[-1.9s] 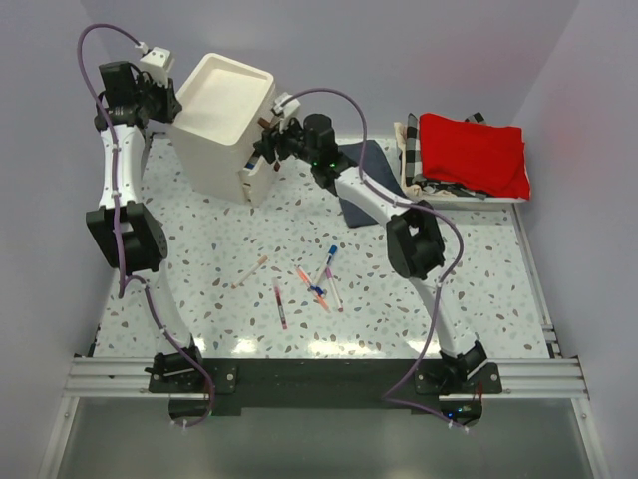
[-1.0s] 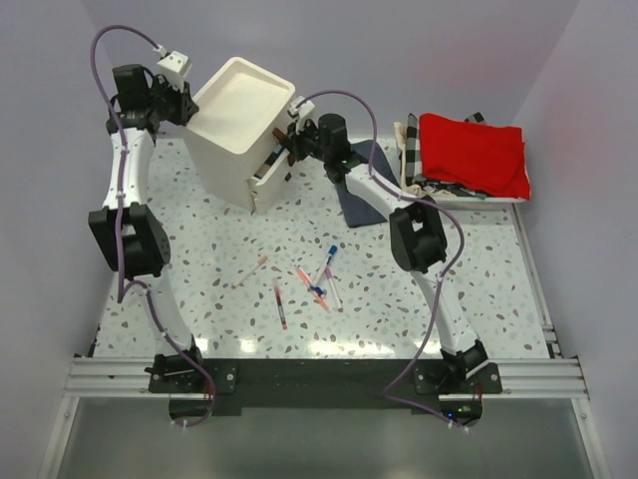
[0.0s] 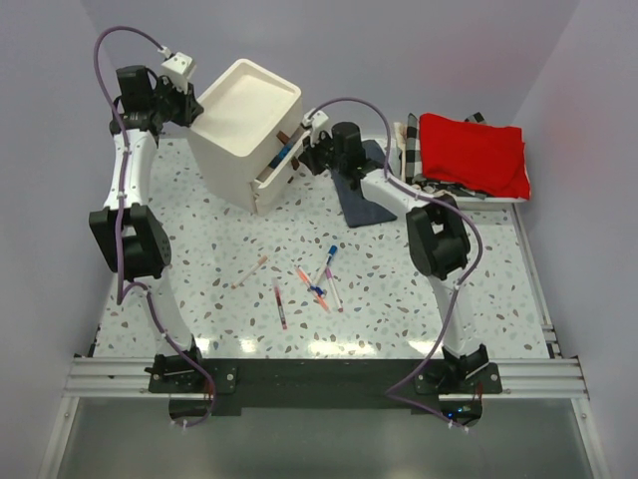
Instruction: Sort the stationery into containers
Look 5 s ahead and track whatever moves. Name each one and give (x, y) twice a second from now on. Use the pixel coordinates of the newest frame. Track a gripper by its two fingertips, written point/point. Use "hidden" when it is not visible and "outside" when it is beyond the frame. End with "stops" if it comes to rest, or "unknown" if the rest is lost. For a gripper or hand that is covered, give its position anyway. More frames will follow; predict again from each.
robot's left gripper: (202, 109)/(207, 111) (202, 110)/(207, 113) (207, 111)/(211, 113) (205, 110)/(231, 124) (191, 123)/(219, 137) stops
robot's right gripper: (300, 158)/(300, 158) (289, 164)/(289, 164) (292, 177)/(293, 177) (320, 191)/(333, 175) (299, 167)/(313, 150) (288, 157)/(302, 141) (288, 143)/(292, 138) (292, 146)/(292, 146) (306, 154)/(311, 148) (298, 150)/(309, 137) (288, 154)/(298, 142)

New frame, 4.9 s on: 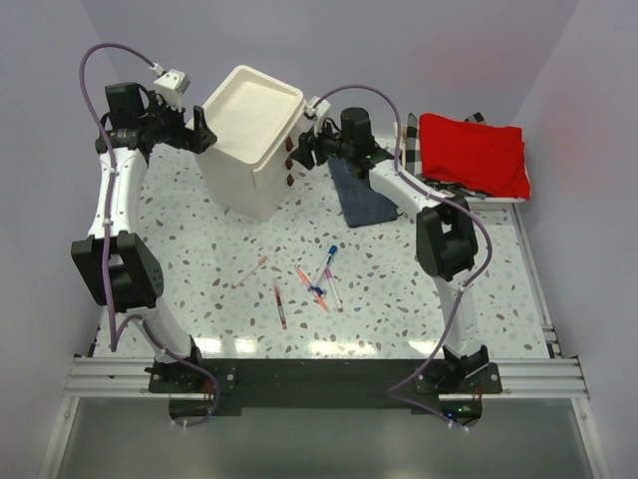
cream middle drawer: (277, 173) (277, 173) (277, 173) (279, 174) (288, 179) (298, 183) stops
cream top drawer: (279, 145) (276, 143) (275, 143) (284, 146) (293, 150) (299, 153) stops
white marker with blue cap: (324, 267) (324, 267) (324, 267) (324, 267) (324, 267) (324, 267) (324, 267) (324, 267) (323, 267) (317, 223) (297, 188)
robot's left gripper: (187, 125)/(216, 137) (187, 125)/(215, 137) (186, 125)/(215, 137) (186, 125)/(214, 137) (186, 126)/(212, 135) (182, 124)/(211, 133) (161, 104)/(195, 117) (139, 162)/(183, 176) (141, 183)/(184, 194) (145, 180)/(187, 192) (156, 169)/(195, 181)
robot's right gripper: (290, 155)/(300, 143) (280, 150)/(289, 139) (282, 149)/(287, 143) (293, 149)/(293, 149) (318, 157)/(318, 157) (329, 167)/(331, 163) (353, 205)/(360, 182) (324, 274)/(317, 265) (324, 276)/(317, 269) (320, 255)/(318, 253) (297, 176)/(296, 172)

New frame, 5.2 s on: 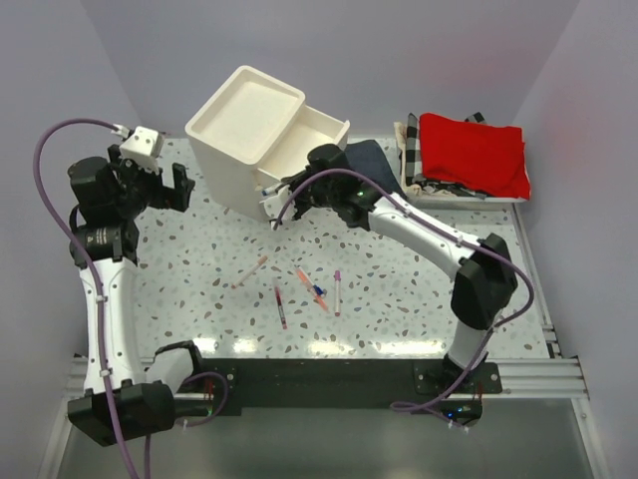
white marker with blue cap: (285, 185) (287, 163) (297, 146) (303, 149) (306, 155) (307, 160) (307, 160) (307, 160) (307, 160) hidden hidden
white marker with pink cap: (337, 292) (337, 292) (337, 292) (337, 292) (337, 292) (337, 292) hidden hidden hidden hidden (294, 149)
orange pen: (312, 289) (312, 289) (312, 289) (312, 289) (312, 289) (308, 289) (284, 286) stops
robot's left gripper: (155, 168)/(194, 180) (166, 173)/(202, 184) (161, 170)/(197, 179) (163, 172)/(199, 181) (161, 172)/(198, 181) (159, 174)/(196, 182) (160, 175)/(197, 183) (165, 176)/(200, 184) (166, 177)/(201, 185) (166, 178)/(201, 186) (160, 175)/(197, 182)
robot's right gripper: (284, 185)/(283, 181) (293, 143)/(293, 140) (297, 142)/(302, 109) (334, 248)/(326, 224) (343, 290)/(330, 280) (341, 293)/(332, 288) (346, 295)/(345, 294) (316, 196)/(316, 195) (303, 157)/(303, 157) (303, 148)/(304, 121) (304, 219)/(306, 191)

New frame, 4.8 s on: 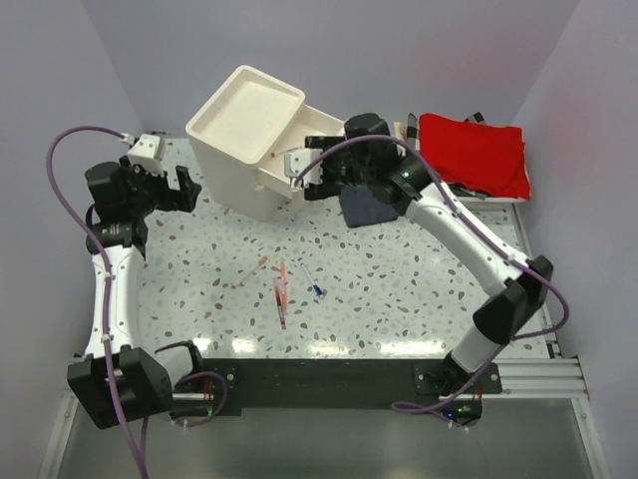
white pen with dark blue cap: (313, 279) (313, 279) (313, 279) (314, 279) (315, 267) (311, 212) (309, 161) hidden hidden (309, 153) (309, 153)
robot's left gripper: (164, 178)/(200, 186) (151, 167)/(190, 173) (149, 168)/(188, 174) (148, 171)/(187, 176) (149, 173)/(188, 178) (149, 169)/(188, 175) (150, 168)/(189, 175) (150, 168)/(189, 175) (150, 168)/(189, 174) (150, 168)/(188, 175) (149, 173)/(188, 179)
robot's right gripper: (309, 180)/(309, 150) (323, 273)/(336, 261) (310, 276)/(325, 266) (313, 281)/(324, 274) (315, 278)/(315, 278) (317, 215)/(317, 214) (312, 155)/(312, 155) (303, 154)/(298, 144) (306, 137)/(304, 107) (297, 230)/(305, 202) (283, 275)/(302, 262)

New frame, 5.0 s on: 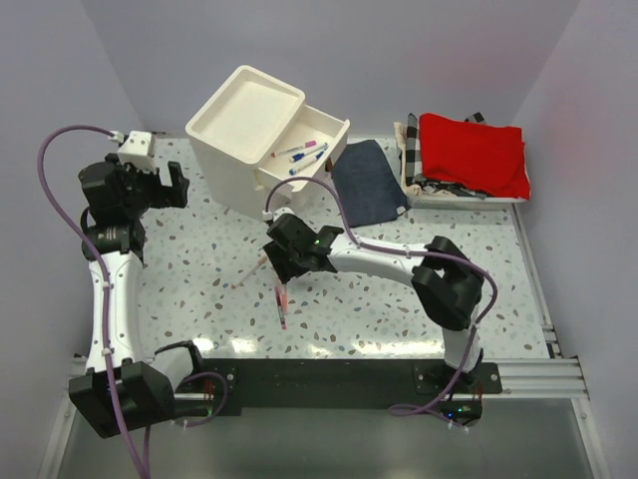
orange pen: (284, 286) (284, 286) (286, 284) (275, 256) (292, 199) (311, 146) hidden (296, 161) stops
robot's left gripper: (149, 174)/(187, 180) (150, 175)/(189, 181) (149, 175)/(188, 181) (147, 174)/(187, 180) (142, 167)/(182, 171) (147, 166)/(186, 171) (146, 167)/(186, 171) (146, 167)/(186, 172) (141, 173)/(181, 174) (131, 174)/(172, 173) (130, 174)/(171, 173)
robot's right gripper: (282, 274)/(302, 263) (278, 280)/(294, 271) (285, 279)/(286, 279) (272, 260)/(272, 259) (289, 198)/(289, 197) (306, 144)/(306, 144) (303, 149)/(289, 127) (297, 173)/(309, 133) (260, 293)/(274, 272) (255, 293)/(271, 278) (260, 301)/(269, 292)

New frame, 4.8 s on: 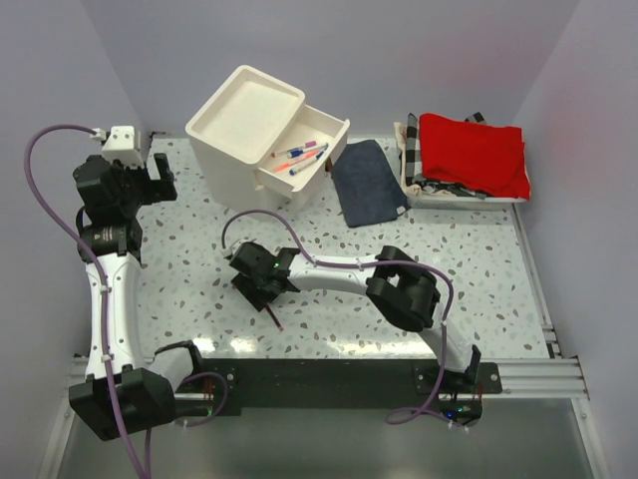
dark red pen: (269, 310) (272, 305) (278, 254) (302, 184) (321, 130) hidden hidden (302, 153) stops
robot's left gripper: (130, 174)/(171, 173) (130, 174)/(172, 173) (133, 156)/(174, 158) (126, 137)/(170, 143) (123, 137)/(167, 143) (123, 143)/(167, 148) (123, 147)/(167, 152) (121, 148)/(165, 152) (119, 152)/(164, 155) stops
robot's right gripper: (258, 303)/(272, 289) (261, 297)/(262, 296) (261, 246)/(261, 246) (266, 192)/(266, 191) (293, 131)/(293, 131) (295, 145)/(295, 145) (295, 159)/(287, 140) (300, 190)/(299, 155) (268, 304)/(260, 290) (246, 289)/(240, 278) (253, 278)/(248, 267)

